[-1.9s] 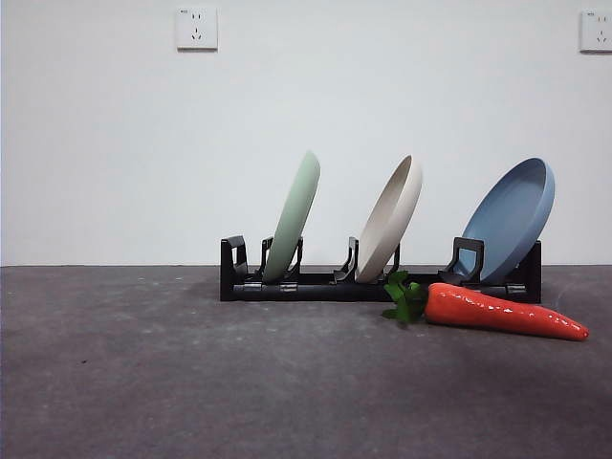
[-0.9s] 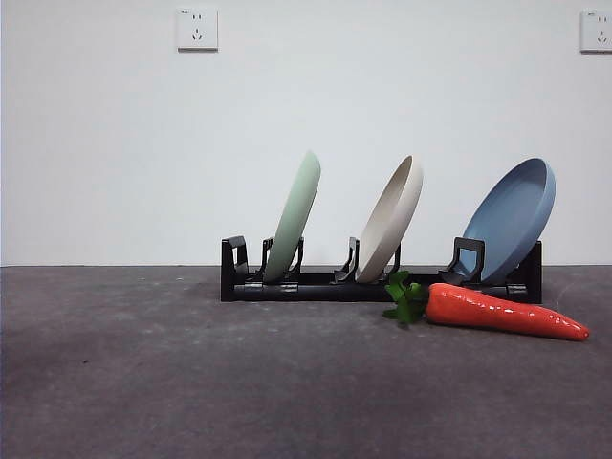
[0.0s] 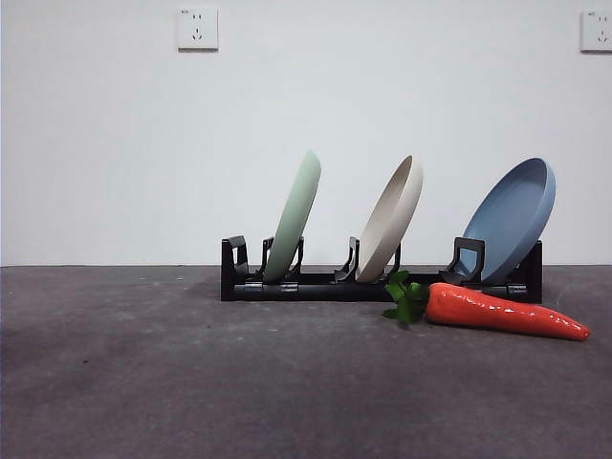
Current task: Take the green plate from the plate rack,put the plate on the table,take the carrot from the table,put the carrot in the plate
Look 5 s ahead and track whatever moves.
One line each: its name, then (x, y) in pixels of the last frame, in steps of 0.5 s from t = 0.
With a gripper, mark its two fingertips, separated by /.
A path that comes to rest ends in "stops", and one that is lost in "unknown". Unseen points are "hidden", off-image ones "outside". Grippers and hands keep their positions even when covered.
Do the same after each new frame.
green plate: (292, 216) (292, 216) (292, 216) (292, 216) (293, 216) (296, 184) (257, 97) (256, 246) (264, 326) (270, 338) (270, 338)
left gripper: outside (176, 48)/(227, 3) (272, 151)/(327, 133) (294, 180)/(349, 169) (313, 182)/(320, 182) (316, 149)/(323, 148) (277, 51)/(288, 57) (273, 229)/(282, 245) (282, 330)/(299, 360) (304, 227)/(360, 255) outside
right gripper: outside outside outside outside outside outside outside outside outside (492, 101)/(557, 149) (448, 203)/(508, 218)

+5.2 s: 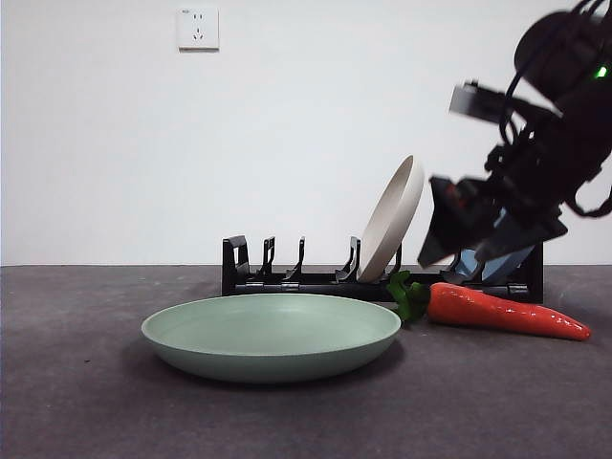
orange carrot with green leaves: (485, 310) (482, 309) (418, 264) (302, 234) (272, 311) (268, 317) stops
right gripper: (421, 265)/(478, 259) (435, 316)/(478, 304) (390, 280)/(416, 267) (277, 249)/(306, 239) (245, 300)/(292, 295) (316, 174)/(396, 204) (469, 41)/(547, 111) outside outside outside outside

